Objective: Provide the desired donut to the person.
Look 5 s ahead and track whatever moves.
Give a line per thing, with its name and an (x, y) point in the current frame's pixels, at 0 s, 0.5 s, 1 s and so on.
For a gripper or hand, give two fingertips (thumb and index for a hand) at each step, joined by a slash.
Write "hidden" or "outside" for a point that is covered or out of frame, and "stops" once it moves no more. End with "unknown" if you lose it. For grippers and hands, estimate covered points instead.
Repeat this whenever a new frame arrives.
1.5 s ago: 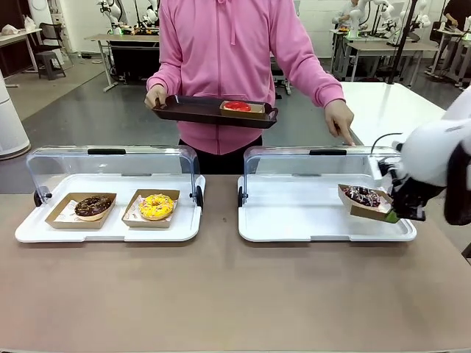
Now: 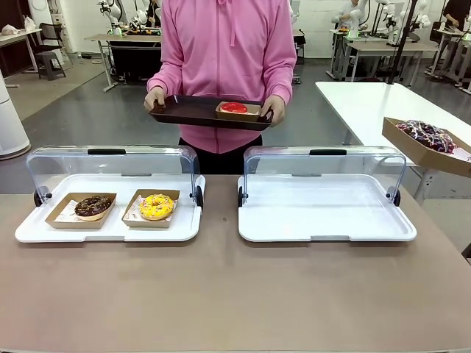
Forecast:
white-drizzled chocolate donut in paper box: (432, 146) (431, 146) (431, 146) (431, 146) (431, 146) (402, 141) (283, 120) (220, 110) (202, 110) (204, 111) (196, 116)
red glazed donut in paper box: (238, 111) (247, 119) (255, 127) (250, 132) stops
dark brown serving tray: (210, 113) (216, 121) (221, 130) (216, 135) stops
human hand on the left: (162, 104)/(153, 111) (159, 117)/(149, 122) (155, 129)/(145, 133) (151, 133)/(141, 138) (147, 131)/(140, 139) stops
human hand on the right: (262, 115)/(272, 124) (276, 125)/(286, 129) (291, 134)/(300, 135) (286, 138)/(297, 140) (287, 139)/(297, 142) (287, 140)/(297, 143) (287, 140)/(297, 143) (287, 140)/(297, 143) outside outside outside
robot's right gripper: outside outside outside outside outside (460, 165)/(461, 165) (297, 132)/(297, 133) (230, 123)/(230, 123) (219, 126)/(219, 126) (220, 126)/(220, 127) (206, 126)/(206, 126)

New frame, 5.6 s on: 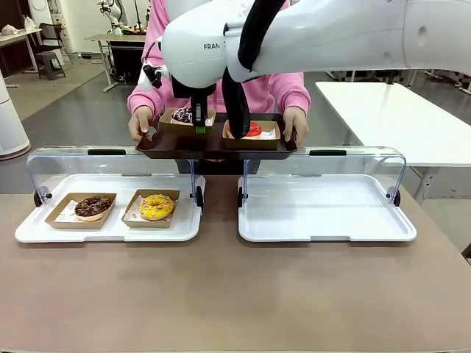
white-drizzled chocolate donut in paper box: (187, 121) (189, 126) (190, 132) (190, 130) (191, 122) (195, 114) (226, 113) hidden hidden hidden hidden
red glazed donut in paper box: (251, 134) (251, 134) (251, 134) (251, 132) (248, 124) (247, 115) (271, 110) hidden hidden hidden hidden
dark brown serving tray: (216, 135) (216, 135) (216, 135) (217, 134) (216, 126) (219, 117) (246, 116) (287, 118) (333, 122) (378, 125) (394, 131)
human hand on the left: (146, 132)/(139, 140) (146, 132)/(139, 140) (146, 132)/(139, 140) (147, 130)/(141, 138) (150, 121)/(144, 130) (159, 111)/(151, 124) (191, 110)/(186, 127) outside outside outside outside
human hand on the right: (287, 140)/(297, 143) (287, 140)/(297, 143) (287, 140)/(297, 143) (286, 138)/(297, 141) (280, 130)/(291, 134) (271, 113)/(282, 122) (287, 104)/(301, 110) (319, 113)/(333, 118) (355, 127)/(367, 132) (390, 141)/(402, 145) (406, 151)/(416, 153)
robot's right gripper: (200, 131)/(200, 131) (202, 131)/(202, 138) (205, 122)/(204, 136) (204, 114)/(203, 138) stops

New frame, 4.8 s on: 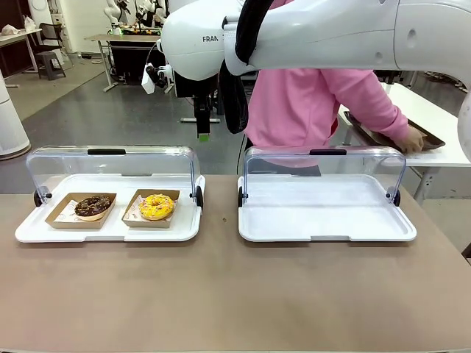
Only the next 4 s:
human hand on the right: (405, 149)/(414, 152) (408, 152)/(419, 154) outside (275, 174)/(282, 180) (277, 174)/(283, 180) (278, 174)/(286, 180) (280, 174)/(287, 180) (283, 174)/(289, 180) (286, 173)/(292, 180)
robot's right gripper: (203, 115)/(203, 139) (238, 106)/(235, 127) (312, 134)/(307, 151) (313, 139)/(308, 155) (352, 128)/(351, 141) (385, 121)/(388, 132) (397, 114)/(394, 125) stops

